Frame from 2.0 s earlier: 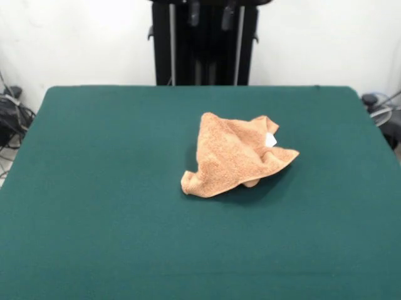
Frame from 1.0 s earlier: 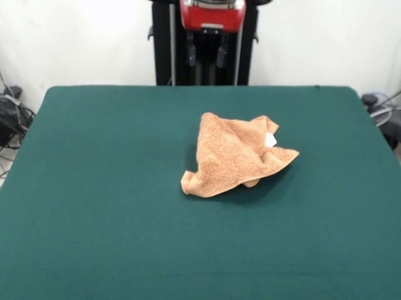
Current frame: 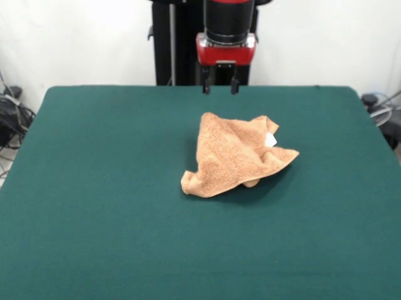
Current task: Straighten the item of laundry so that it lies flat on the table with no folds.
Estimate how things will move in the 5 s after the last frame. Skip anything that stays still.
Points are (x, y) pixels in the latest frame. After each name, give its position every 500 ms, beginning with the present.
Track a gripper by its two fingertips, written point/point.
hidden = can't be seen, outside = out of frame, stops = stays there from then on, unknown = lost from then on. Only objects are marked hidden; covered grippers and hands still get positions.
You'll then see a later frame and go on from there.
gripper: (233, 92)/(212, 92) (232, 90)/(211, 91) (235, 93)/(214, 93) (238, 102)/(217, 101) (233, 100)/(213, 99) (222, 98)/(203, 97) (213, 101)/(194, 98) (213, 110)/(194, 108) (217, 118)/(197, 115) (225, 117)/(204, 114) (230, 112)/(208, 109)

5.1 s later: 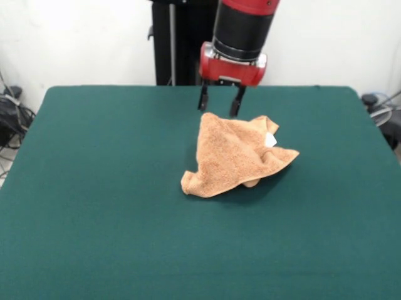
gripper: (230, 114)/(208, 111) (229, 129)/(206, 125) (242, 149)/(220, 146) (242, 160)/(221, 157) (241, 160)/(220, 154) (234, 157)/(212, 150) (236, 158)/(212, 149) (245, 159)/(222, 149) (261, 164)/(238, 154) (262, 169)/(239, 158) (252, 171)/(230, 160)

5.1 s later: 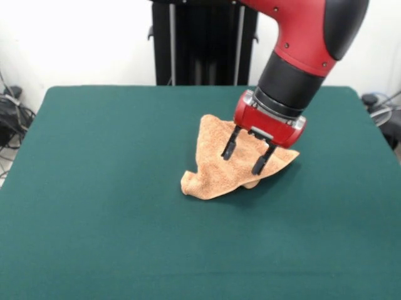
gripper: (252, 171)/(230, 160) (257, 175)/(234, 164) (267, 181)/(245, 171) (264, 183)/(243, 173) (257, 182)/(236, 171) (239, 176)/(219, 163) (224, 166)/(203, 152) (219, 163)/(199, 149) (216, 163)/(196, 149) (217, 162)/(197, 149) (221, 159)/(200, 145)

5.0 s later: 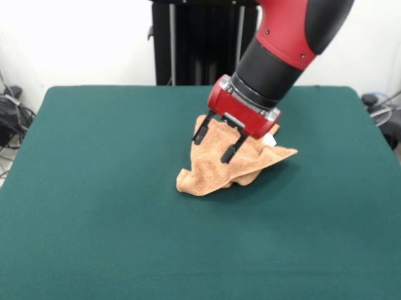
orange towel: (228, 156) (228, 156) (228, 156) (228, 156) (228, 156) (228, 156) (228, 156) (226, 154) (222, 151) stops
gripper: (221, 160)/(200, 146) (232, 158)/(210, 144) (241, 167)/(219, 155) (241, 174)/(220, 162) (248, 177)/(227, 166) (253, 179)/(232, 168) (252, 183)/(231, 172) (242, 171)/(221, 160) (228, 147)/(209, 134) (228, 144)/(208, 132) (224, 145)/(204, 132)

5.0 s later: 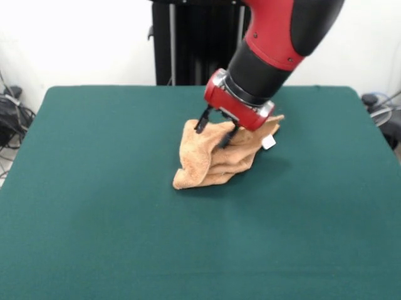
gripper: (215, 145)/(200, 136) (201, 137)/(201, 137) (201, 134)/(201, 134) (207, 109)/(207, 109) (220, 81)/(220, 81) (227, 70)/(227, 70) (223, 66)/(223, 66) (216, 83)/(216, 83) (207, 108)/(207, 108) (211, 112)/(211, 112) (213, 112)/(213, 112)

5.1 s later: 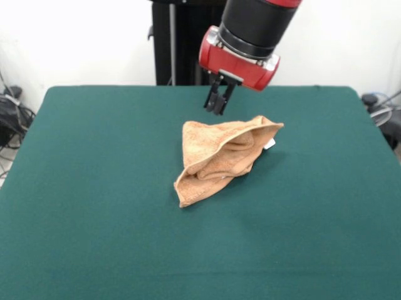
orange towel: (221, 154) (221, 154) (221, 154) (221, 154) (221, 154) (221, 154) (221, 154) (221, 154) (222, 149) (223, 145) (223, 144)
gripper: (213, 112)/(213, 112) (229, 112)/(226, 111) (242, 117)/(218, 107) (243, 118)/(218, 109) (246, 120)/(221, 111) (264, 132)/(241, 124) (261, 140)/(240, 131) (247, 138)/(226, 128) (224, 121)/(205, 108) (221, 100)/(204, 84) (219, 102)/(203, 86)

